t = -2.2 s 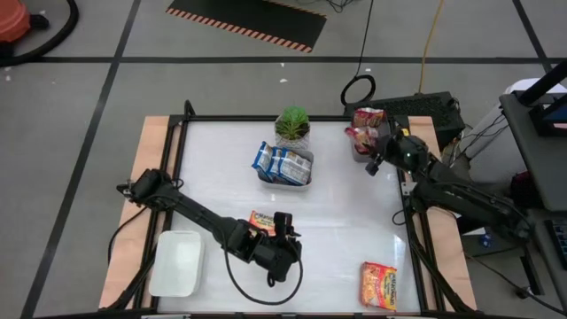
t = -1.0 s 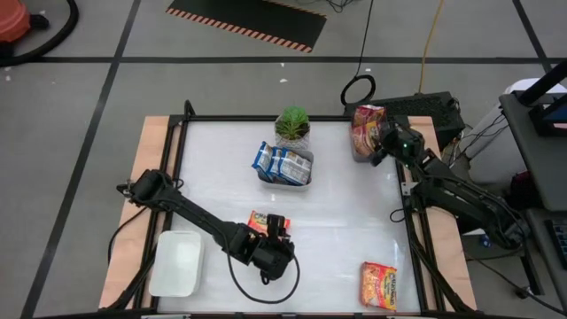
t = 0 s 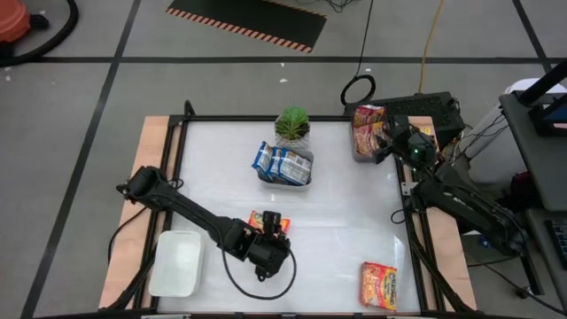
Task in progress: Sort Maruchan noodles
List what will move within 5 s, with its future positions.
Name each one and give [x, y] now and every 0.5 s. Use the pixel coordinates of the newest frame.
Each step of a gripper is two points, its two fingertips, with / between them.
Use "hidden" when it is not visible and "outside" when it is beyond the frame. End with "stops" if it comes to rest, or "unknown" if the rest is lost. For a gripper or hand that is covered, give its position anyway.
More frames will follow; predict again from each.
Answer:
orange Maruchan noodle packet: [268, 229] [267, 231] [267, 231] [268, 231] [268, 231] [270, 231] [276, 229] [274, 230] [272, 237] [267, 247] [266, 251]
robot's left gripper: [286, 233]/[284, 249] [278, 241]/[275, 257] [258, 232]/[260, 247] [235, 236]/[241, 248] [239, 238]/[244, 250] [246, 233]/[251, 245] [253, 235]/[254, 239] [254, 240]/[254, 240] [255, 244]/[255, 244] stops
robot's right gripper: [376, 132]/[384, 128] [355, 155]/[358, 150] [346, 179]/[347, 172] [340, 191]/[340, 183] [333, 208]/[332, 200] [327, 226]/[327, 217] [326, 239]/[326, 229] [326, 239]/[326, 229] [324, 231]/[325, 222] [318, 245]/[318, 236] [294, 257]/[293, 242]

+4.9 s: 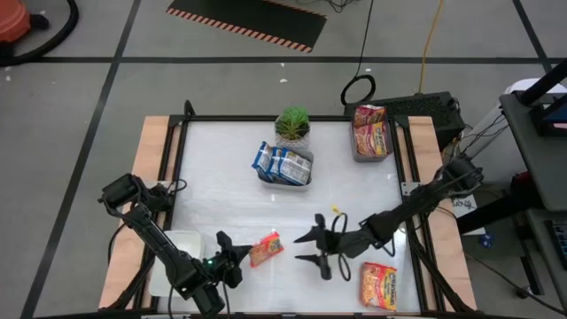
orange Maruchan noodle packet: [266, 250] [267, 253] [268, 260] [270, 264] [267, 262] [264, 246] [267, 227] [269, 219] [270, 214] stops
robot's left gripper: [252, 247]/[252, 247] [255, 252]/[255, 252] [258, 257]/[258, 257] [257, 261]/[257, 261] [253, 259]/[253, 268] [248, 246]/[250, 260] [262, 224]/[264, 237] [268, 206]/[270, 218] [268, 205]/[269, 217] [264, 201]/[267, 212] [266, 210]/[267, 221]
robot's right gripper: [295, 255]/[295, 242] [285, 252]/[286, 234] [278, 265]/[276, 248] [271, 269]/[269, 257] [269, 263]/[268, 256] [266, 248]/[266, 241] [267, 229]/[267, 222] [272, 216]/[271, 210] stops

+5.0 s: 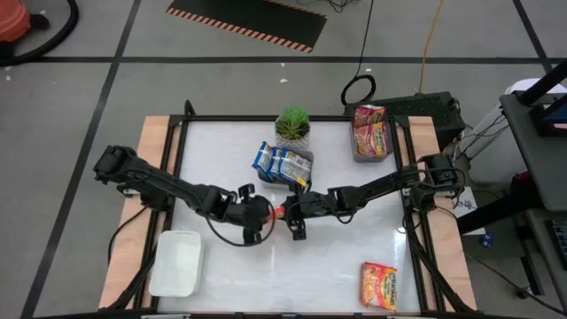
orange Maruchan noodle packet: [272, 214] [273, 215] [273, 214] [273, 212] [270, 214] [258, 228] [229, 251] [200, 249] [189, 243] [180, 246] [180, 246]
robot's left gripper: [266, 210]/[267, 221] [271, 205]/[274, 223] [270, 205]/[272, 220] [271, 207]/[271, 215] [269, 209]/[269, 216] [253, 222]/[253, 230] [223, 243]/[221, 253] [191, 240]/[189, 250] [179, 232]/[177, 241] [172, 240]/[170, 248] [173, 238]/[171, 246]
robot's right gripper: [275, 216]/[275, 209] [275, 218]/[275, 211] [275, 217]/[275, 211] [275, 217]/[275, 210] [280, 216]/[279, 205] [313, 214]/[313, 196] [333, 218]/[332, 198] [340, 237]/[336, 216] [343, 242]/[339, 221] stops

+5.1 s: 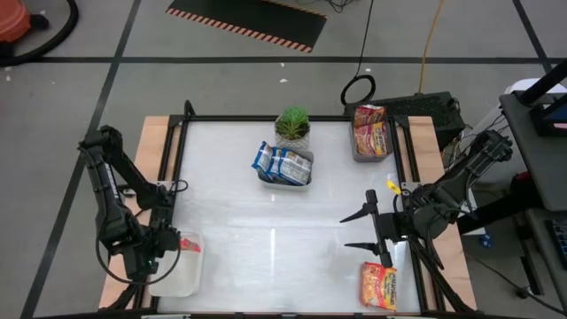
orange Maruchan noodle packet: [180, 245] [179, 237] [179, 233] stops
robot's left gripper: [173, 238]/[171, 246] [174, 230]/[172, 239] [173, 227]/[173, 238] [170, 225]/[173, 239] [170, 221]/[174, 235] [211, 212]/[215, 227] [252, 231]/[253, 247] [257, 257]/[257, 272] [245, 285]/[244, 302] [241, 292]/[240, 310] [256, 287]/[254, 304]
robot's right gripper: [345, 244]/[340, 223] [345, 244]/[341, 223] [344, 245]/[340, 223] [344, 245]/[340, 223] [344, 245]/[340, 223] [344, 245]/[340, 224] [337, 250]/[335, 231] [326, 268]/[327, 252] [324, 311]/[322, 294] outside outside

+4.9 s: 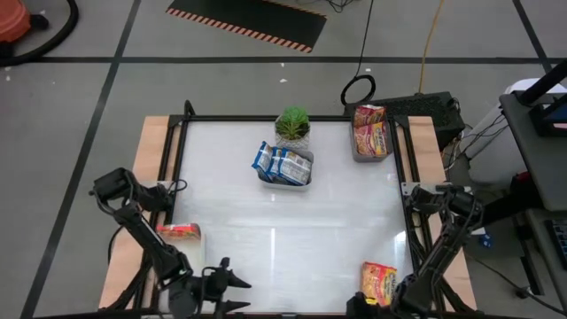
orange Maruchan noodle packet: [378, 285] [378, 285] [378, 285] [385, 271] [394, 252] [394, 251] [394, 250] [393, 249] [387, 247] [363, 246] [337, 246]
robot's left gripper: [251, 288]/[250, 305] [267, 279]/[265, 295] [279, 266]/[277, 282] [287, 254]/[285, 269] [284, 252]/[282, 267] [280, 259]/[277, 274] [281, 257]/[278, 272] stops
robot's right gripper: outside outside/[357, 311] [351, 312]/[355, 303] [377, 298]/[382, 291] [384, 265]/[387, 259] [381, 263]/[386, 259] [377, 260]/[384, 252] [389, 262]/[403, 251] [377, 268]/[389, 258] [358, 259]/[368, 248] [327, 262]/[334, 249]

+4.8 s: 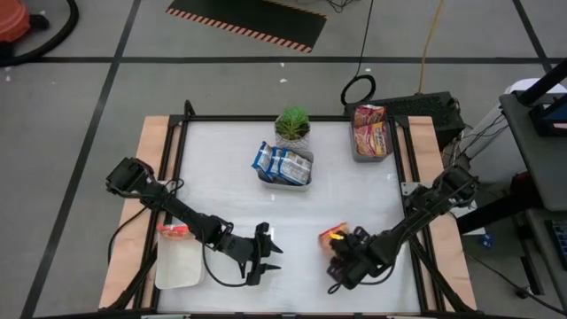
orange Maruchan noodle packet: [338, 245] [336, 247] [334, 249] [335, 249] [333, 248] [332, 247] [329, 247] [325, 248] [320, 245] [315, 244] [312, 247]
robot's left gripper: [283, 253]/[281, 268] [282, 255]/[279, 270] [281, 255]/[279, 270] [283, 253]/[281, 268] [283, 253]/[281, 268] [284, 250]/[282, 265] [284, 249]/[283, 264] [284, 250]/[283, 264] [284, 250]/[283, 265] [285, 247]/[284, 262] [284, 237]/[286, 251]
robot's right gripper: [333, 258]/[342, 246] [341, 267]/[346, 253] [351, 265]/[357, 251] [355, 261]/[360, 249] [355, 254]/[357, 250] [354, 251]/[354, 251] [352, 253]/[352, 253] [346, 258]/[347, 251] [337, 256]/[339, 249] [333, 245]/[333, 245] [320, 242]/[320, 242]

